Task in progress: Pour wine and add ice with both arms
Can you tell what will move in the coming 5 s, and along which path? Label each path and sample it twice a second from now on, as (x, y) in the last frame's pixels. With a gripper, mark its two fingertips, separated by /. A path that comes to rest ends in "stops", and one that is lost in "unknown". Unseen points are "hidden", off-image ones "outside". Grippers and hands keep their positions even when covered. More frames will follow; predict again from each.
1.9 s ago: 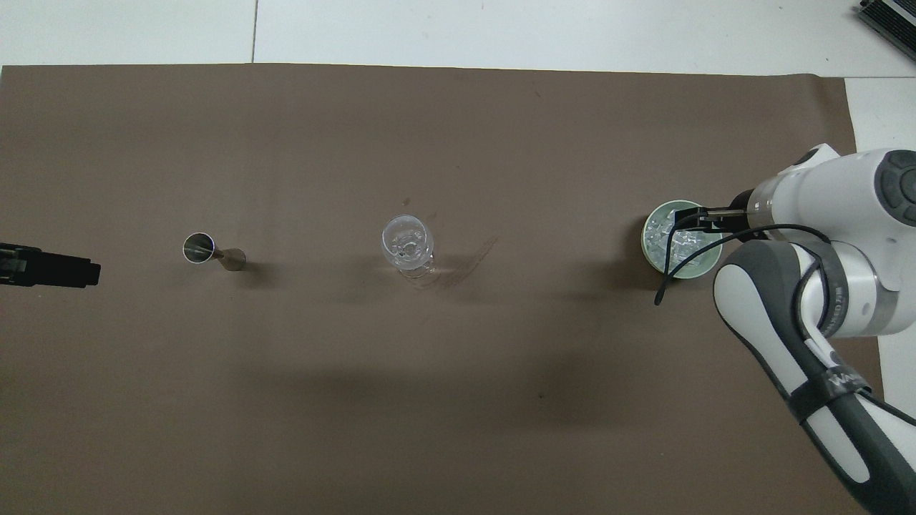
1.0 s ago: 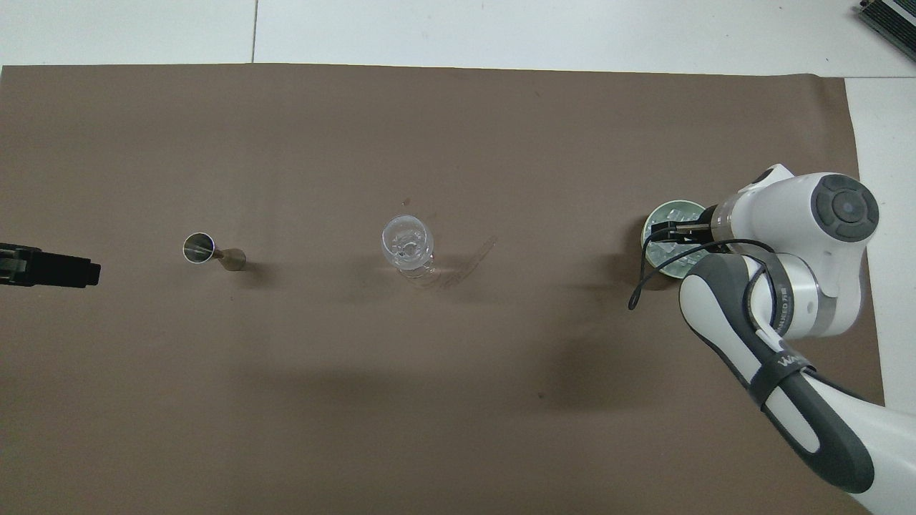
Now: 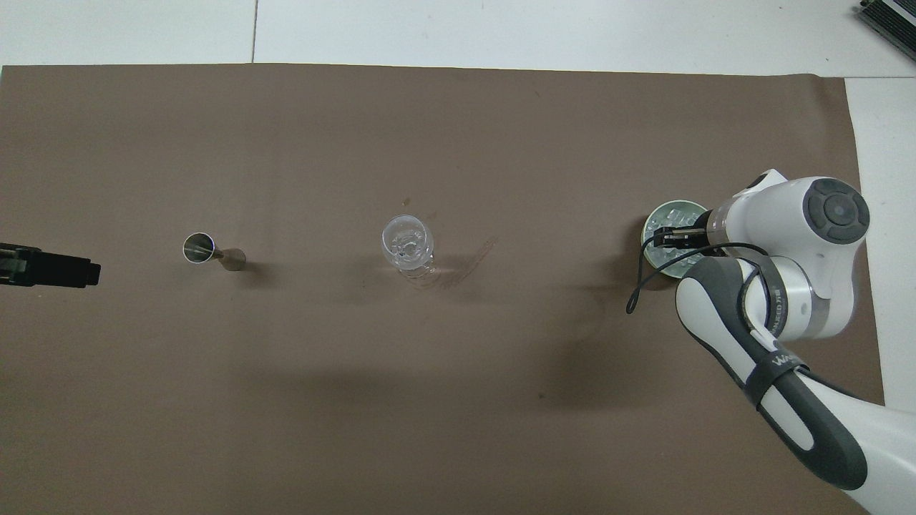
robot's right gripper: (696, 240)/(660, 239) (688, 240)/(674, 239) (687, 238)/(675, 238) (701, 225)/(688, 225) (724, 198)/(709, 198) (740, 173)/(724, 172) (654, 186)/(638, 184) (538, 209)/(521, 206) (455, 219)/(439, 215) (407, 240)/(391, 237) (410, 234)/(396, 231)

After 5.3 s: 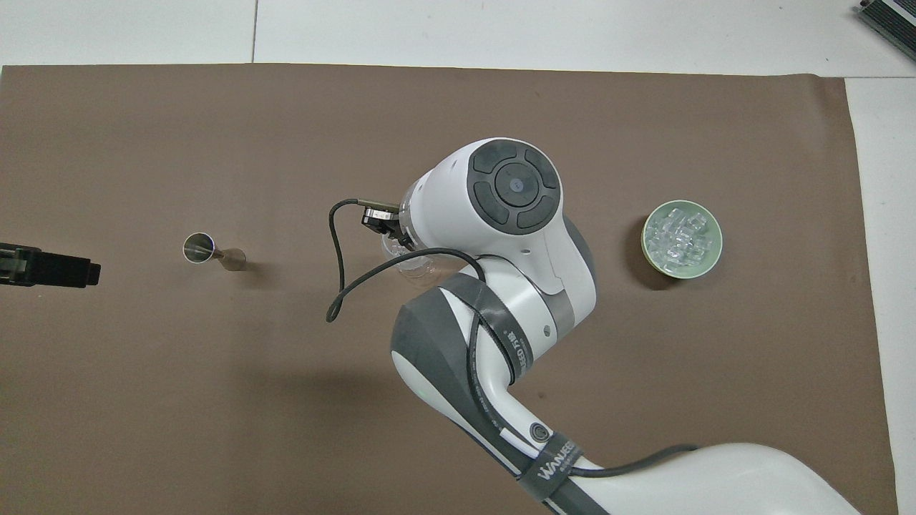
robot's right gripper: (410, 234)/(395, 230) (410, 233)/(393, 228) (411, 231)/(389, 225) (450, 197)/(417, 186) (584, 154)/(537, 138) (723, 153)/(653, 140) (765, 171)/(689, 166) (787, 189)/(710, 184) (799, 190)/(722, 189) (811, 205)/(734, 202) (813, 220)/(735, 218)

